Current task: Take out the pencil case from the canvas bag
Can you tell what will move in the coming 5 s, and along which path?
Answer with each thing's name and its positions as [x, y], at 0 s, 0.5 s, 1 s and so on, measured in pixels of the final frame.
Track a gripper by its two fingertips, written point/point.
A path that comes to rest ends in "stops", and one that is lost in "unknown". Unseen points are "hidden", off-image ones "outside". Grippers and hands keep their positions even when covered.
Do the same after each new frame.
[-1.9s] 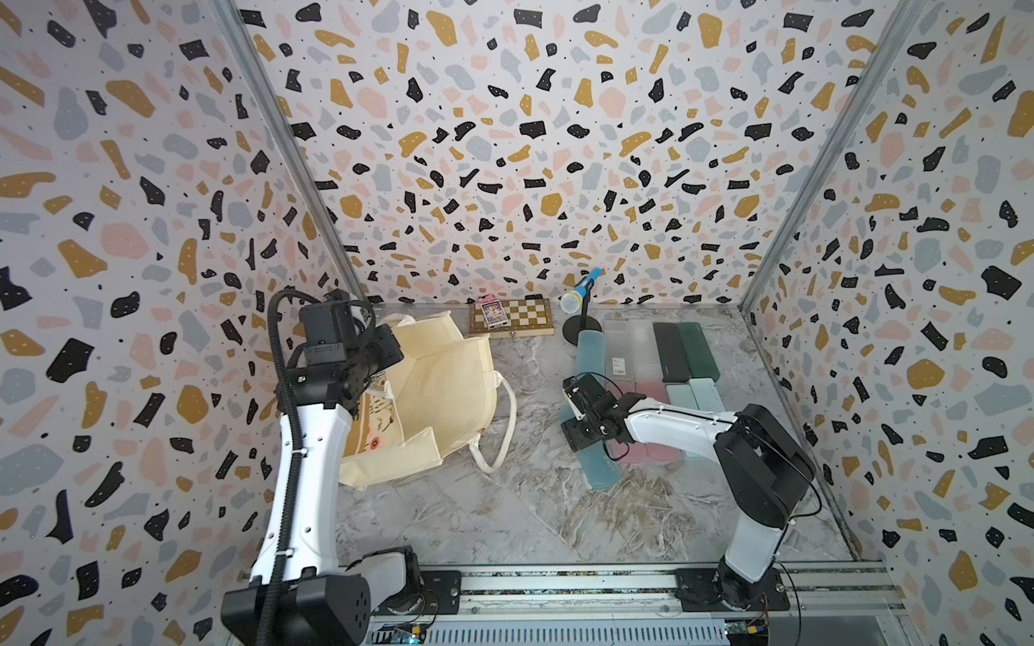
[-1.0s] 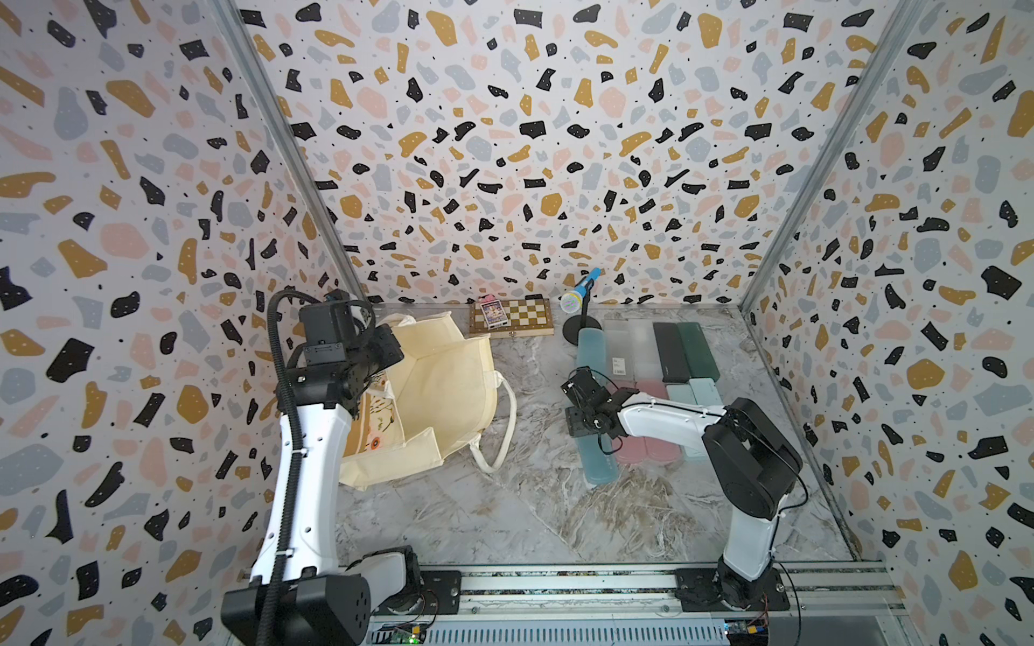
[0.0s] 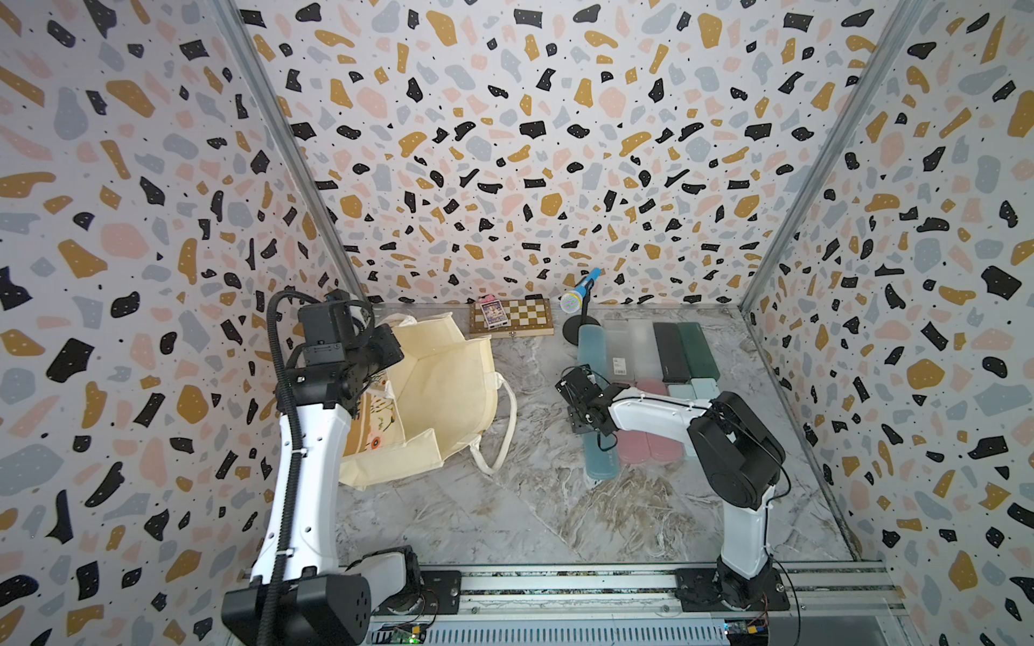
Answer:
cream canvas tote bag: [423, 402] [438, 397] [464, 397] [480, 396] [490, 393] [496, 389] [498, 384] [506, 352] [488, 338] [477, 347] [483, 350]
left gripper: [399, 349]/[402, 355] [412, 336]/[416, 342] [449, 329]/[451, 335] [470, 328]/[471, 334] [476, 327]/[477, 334] [477, 325]/[479, 332] [476, 323]/[477, 330] [464, 318]/[466, 324] [442, 315]/[445, 321] stops
right gripper: [574, 423]/[599, 418] [577, 394]/[586, 409] [553, 412]/[564, 440] [538, 433]/[552, 459] [539, 430]/[552, 452] [544, 423]/[556, 442] [551, 417]/[560, 430] [560, 368]/[565, 377] [535, 319]/[539, 326] [516, 312]/[520, 318] [523, 318]/[526, 324]

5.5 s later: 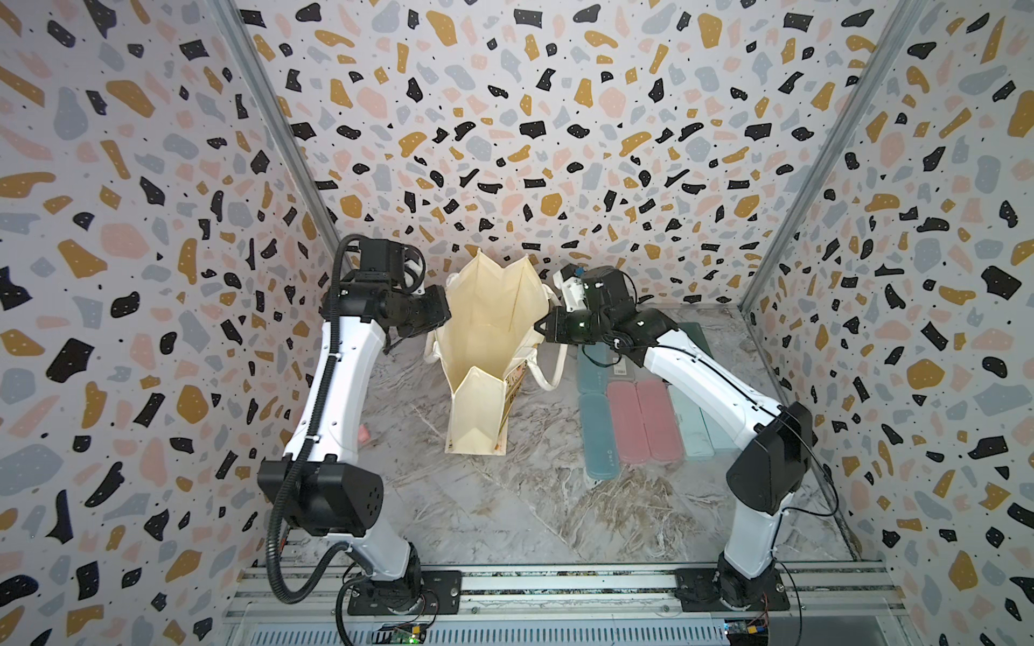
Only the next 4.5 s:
cream canvas tote bag: [489, 349] [487, 359] [483, 363] [475, 362] stops
left gripper: [448, 308]/[449, 315] [443, 316]/[446, 323] [443, 319]/[447, 325] [436, 311]/[440, 327] [418, 347]/[426, 364] [411, 395]/[421, 408] [423, 397]/[433, 412] [426, 397]/[436, 413] [429, 403]/[439, 423] [439, 410]/[448, 428]
right gripper: [535, 325]/[538, 331] [533, 327]/[536, 333] [529, 333]/[532, 339] [536, 326]/[548, 344] [593, 333]/[601, 358] [665, 358]/[662, 380] [688, 381]/[683, 399] [689, 393]/[683, 415] [685, 401]/[679, 424] [683, 402]/[677, 426]

